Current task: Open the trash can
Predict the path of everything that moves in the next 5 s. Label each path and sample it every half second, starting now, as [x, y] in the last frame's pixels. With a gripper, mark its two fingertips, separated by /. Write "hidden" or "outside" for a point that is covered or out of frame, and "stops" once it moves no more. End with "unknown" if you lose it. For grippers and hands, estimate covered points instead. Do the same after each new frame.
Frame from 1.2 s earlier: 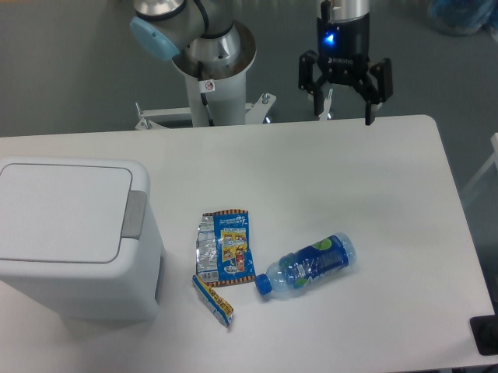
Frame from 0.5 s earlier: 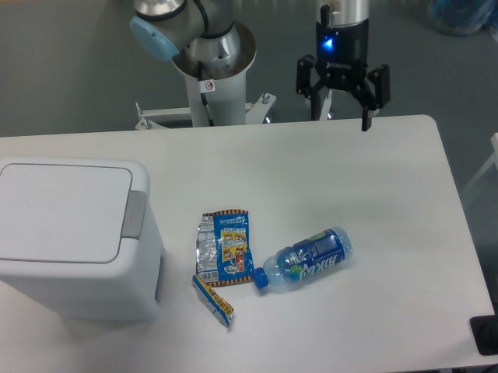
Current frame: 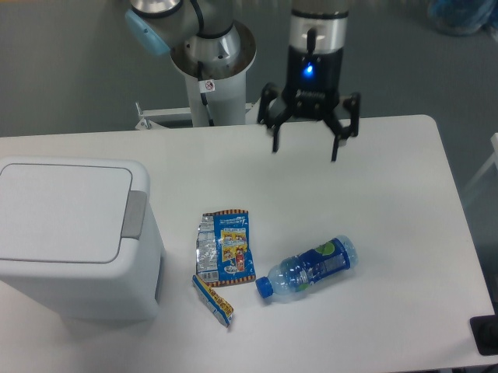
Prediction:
white trash can lid: [62, 212] [62, 212] [62, 212] [62, 212] [62, 212] [62, 212] [62, 212] [62, 212] [62, 212] [62, 212] [31, 200]
gripper: [339, 149]/[286, 142] [272, 219]/[210, 216] [216, 231]/[155, 225] [207, 229]/[147, 223] [203, 230]/[143, 223] stops

